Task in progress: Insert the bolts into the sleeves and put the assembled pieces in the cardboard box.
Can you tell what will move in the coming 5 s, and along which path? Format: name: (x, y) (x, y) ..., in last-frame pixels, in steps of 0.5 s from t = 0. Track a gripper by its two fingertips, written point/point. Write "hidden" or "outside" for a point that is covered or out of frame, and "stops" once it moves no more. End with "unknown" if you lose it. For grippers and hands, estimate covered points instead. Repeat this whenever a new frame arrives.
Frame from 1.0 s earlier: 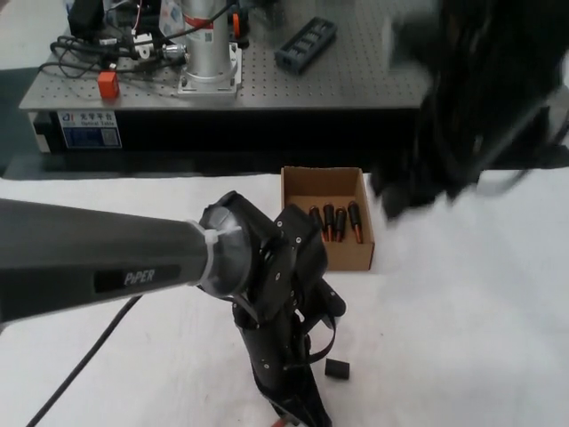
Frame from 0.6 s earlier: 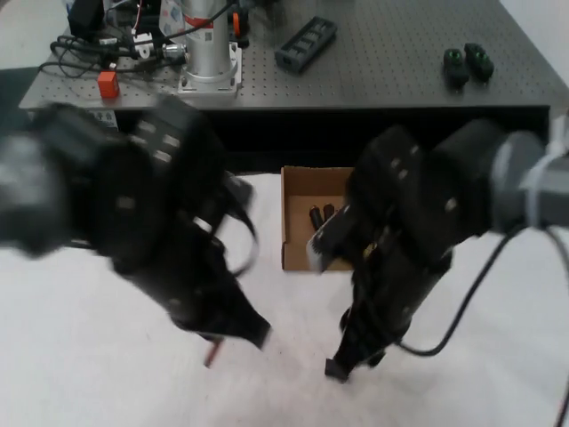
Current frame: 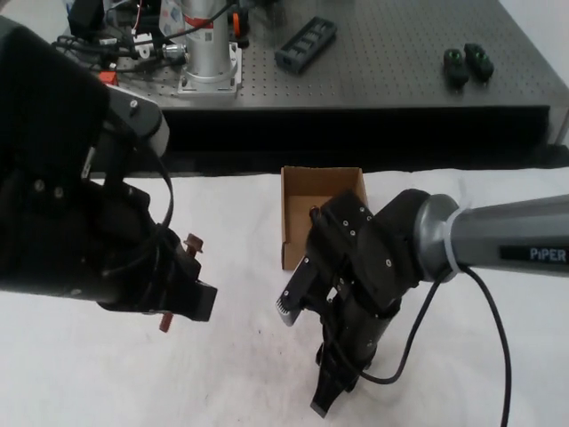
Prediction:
copper-colored bolt: (180, 283) (198, 270) (268, 194) (284, 214) (286, 211) (288, 212) (301, 222) (333, 233) (329, 172) hidden (301, 242)
black sleeve: hidden hidden (317, 336) (301, 319) (292, 316) (290, 292) (303, 262) (331, 218) (327, 161) hidden (298, 237)
left gripper: (189, 278)/(179, 270) (207, 264)/(196, 255) (276, 184)/(269, 169) (294, 203)/(288, 188) (297, 198)/(291, 183) (298, 199)/(292, 185) (299, 213)/(294, 198) (300, 235)/(297, 218) (219, 308)/(212, 274) (142, 401)/(138, 387) (108, 425)/(103, 414)
right gripper: (347, 383)/(322, 358) (343, 375)/(330, 360) (313, 342)/(314, 326) (298, 326)/(297, 307) (288, 321)/(287, 302) (285, 297)/(285, 278) (298, 266)/(299, 249) (326, 223)/(327, 208) (318, 166)/(322, 156) (297, 206)/(307, 196) (325, 169)/(320, 155)

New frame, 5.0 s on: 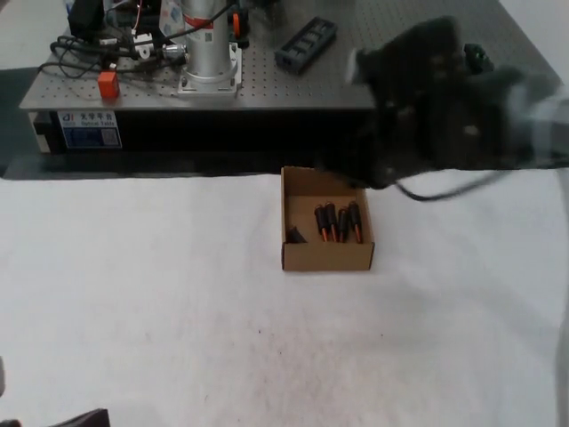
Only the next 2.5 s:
right gripper: (325, 169)/(320, 155) (367, 255)/(366, 242) (410, 341)/(411, 329) (453, 425)/(457, 415) (454, 425)/(458, 418) (456, 416)/(461, 404)

